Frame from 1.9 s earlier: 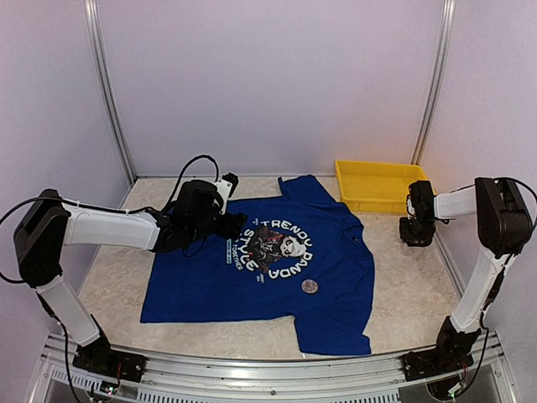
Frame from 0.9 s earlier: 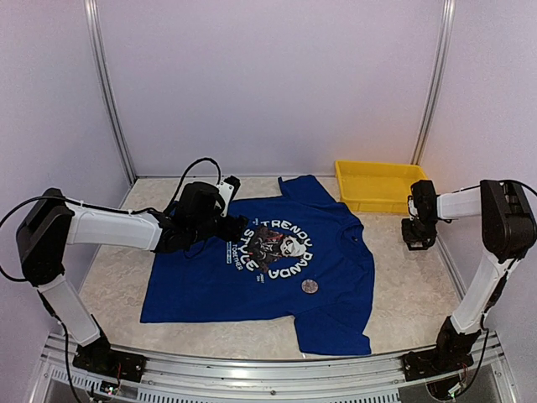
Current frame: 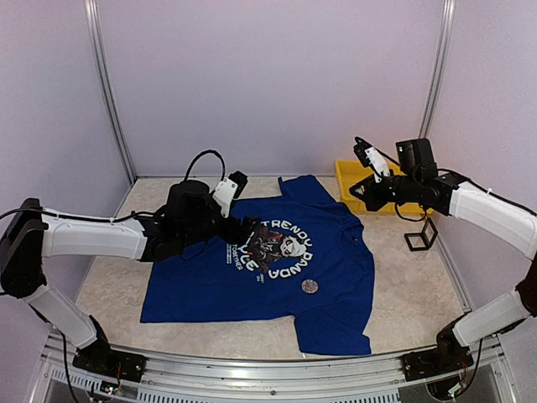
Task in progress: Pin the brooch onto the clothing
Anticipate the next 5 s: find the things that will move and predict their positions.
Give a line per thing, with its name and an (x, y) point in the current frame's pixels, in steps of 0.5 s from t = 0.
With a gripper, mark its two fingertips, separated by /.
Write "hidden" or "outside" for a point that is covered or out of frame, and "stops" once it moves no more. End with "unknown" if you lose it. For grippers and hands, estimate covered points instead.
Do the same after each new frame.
round orange brooch with white back: (360, 191) (292, 190) (283, 195) (283, 195) (282, 195) (280, 199) (277, 205) (277, 211) (277, 214) (276, 208) (277, 201)
robot's left gripper: (237, 204)/(261, 220) (261, 189)/(275, 217) (272, 202)/(276, 221) (280, 200)/(282, 210) (282, 204)/(282, 204) (278, 206)/(279, 207) (271, 215)/(271, 215) (272, 220)/(272, 221) (275, 223)/(275, 224) (268, 203)/(275, 223) (267, 199)/(270, 205)
robot's right gripper: (351, 191)/(351, 190) (285, 191)/(284, 190) (275, 196)/(274, 195) (274, 197)/(274, 196) (274, 198)/(274, 197) (276, 217)/(269, 197) (288, 194)/(286, 176) (285, 211)/(285, 203) (284, 211)/(284, 211) (284, 212)/(284, 212) (285, 199)/(285, 199)

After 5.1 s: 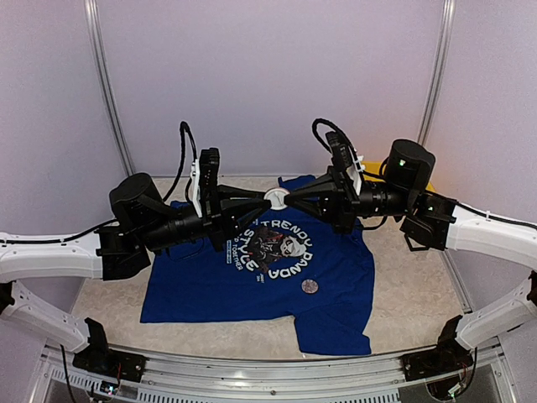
round orange brooch with white back: (277, 199) (279, 202) (280, 205) (280, 208) (280, 209) (280, 210) (281, 212) (294, 228) (317, 254) (335, 261) (328, 249)
robot's left gripper: (267, 196)/(269, 201) (271, 201)/(271, 201) (275, 211)/(275, 212) (272, 212)/(272, 213) (269, 214)/(270, 214) (270, 216)/(270, 217) (272, 217)/(272, 218) (263, 198)/(272, 218) (195, 241)/(209, 242) (183, 262)/(198, 261) (276, 268)/(289, 286)
robot's right gripper: (285, 199)/(285, 199) (285, 209)/(283, 197) (281, 213)/(279, 203) (276, 212)/(274, 206) (291, 232)/(286, 211) (290, 213)/(289, 200) (285, 214)/(285, 209) (285, 210)/(285, 210) (324, 259)/(324, 259) (338, 263)/(338, 263) (333, 247)/(333, 247)

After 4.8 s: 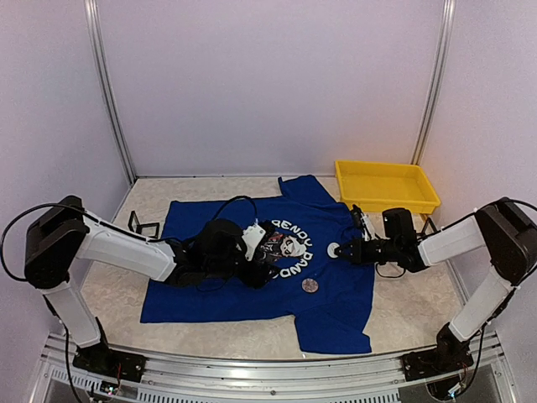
round orange brooch with white back: (334, 250) (317, 247) (310, 258) (297, 271) (296, 279) (293, 284) (291, 286) (290, 286) (289, 285) (293, 280) (294, 280)
robot's left gripper: (262, 256)/(278, 270) (275, 280)/(284, 300) (280, 291)/(280, 292) (284, 295)/(284, 295) (285, 291)/(285, 291) (284, 289)/(284, 290) (278, 286)/(281, 295) (280, 285)/(282, 292) (278, 285)/(281, 293) (279, 288)/(283, 301) (282, 295)/(282, 295)
robot's right gripper: (336, 251)/(336, 251) (320, 248)/(320, 248) (312, 259)/(312, 259) (299, 272)/(299, 272) (295, 281)/(295, 281) (294, 287)/(294, 287) (291, 289)/(291, 289) (290, 290)/(290, 290) (292, 287)/(292, 286) (294, 281)/(294, 281) (295, 281)/(295, 281)

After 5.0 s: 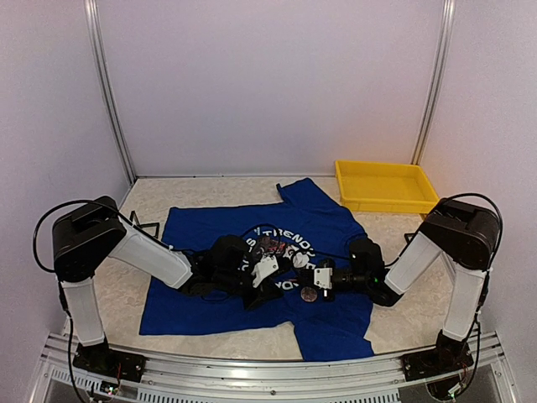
round orange brooch with white back: (294, 280) (295, 283) (296, 287) (293, 289) (294, 290) (294, 291) (294, 291) (295, 291) (295, 292) (292, 290) (296, 288)
robot's right gripper: (294, 281)/(295, 281) (293, 284)/(293, 284) (292, 289)/(292, 288) (291, 290)/(291, 290) (293, 291)/(293, 291) (293, 292)/(293, 291) (294, 292)/(294, 292) (294, 293)/(294, 293) (294, 295)/(294, 294) (291, 292)/(291, 292) (295, 286)/(296, 285)

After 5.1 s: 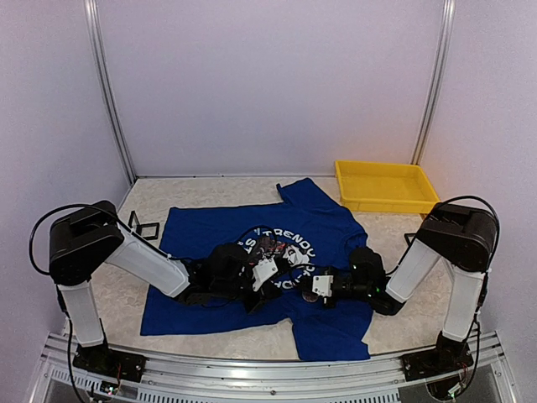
round orange brooch with white back: (297, 288) (296, 291) (293, 293) (290, 291) stops
robot's right gripper: (296, 287)/(296, 287) (293, 293)/(293, 293) (292, 295)/(292, 294) (292, 293)/(292, 293) (292, 294)/(292, 293) (292, 295)/(292, 295) (295, 298)/(296, 289) (297, 304)/(298, 290) (296, 293)/(296, 289) (299, 306)/(300, 286) (287, 305)/(286, 287)

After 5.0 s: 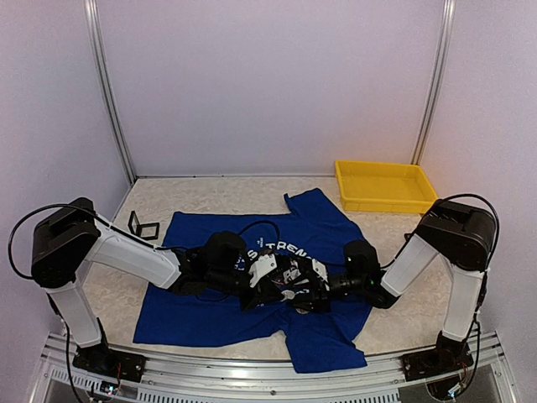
round orange brooch with white back: (288, 295) (286, 291) (285, 289) (285, 291) hidden hidden (282, 299) (279, 290) (276, 287) (278, 288) (279, 291)
blue panda T-shirt: (261, 279) (261, 279) (261, 278) (261, 278) (261, 279) (261, 279) (261, 275) (258, 267) (256, 264) (257, 265) (259, 268)
robot's left gripper: (282, 297)/(283, 297) (281, 295)/(281, 296) (281, 293)/(281, 293) (281, 292)/(281, 292) (276, 300)/(279, 313) (276, 301)/(280, 319) (214, 255)/(225, 258) (200, 237)/(213, 238) (197, 238)/(211, 240) (183, 277)/(197, 278) (176, 221)/(200, 220)
robot's right gripper: (286, 305)/(286, 288) (283, 299)/(283, 293) (284, 294)/(284, 292) (289, 294)/(290, 286) (299, 280)/(302, 267) (312, 267)/(315, 263) (325, 256)/(329, 255) (323, 236)/(326, 234) (311, 246)/(314, 244) (324, 289)/(327, 287) (351, 211)/(370, 208)

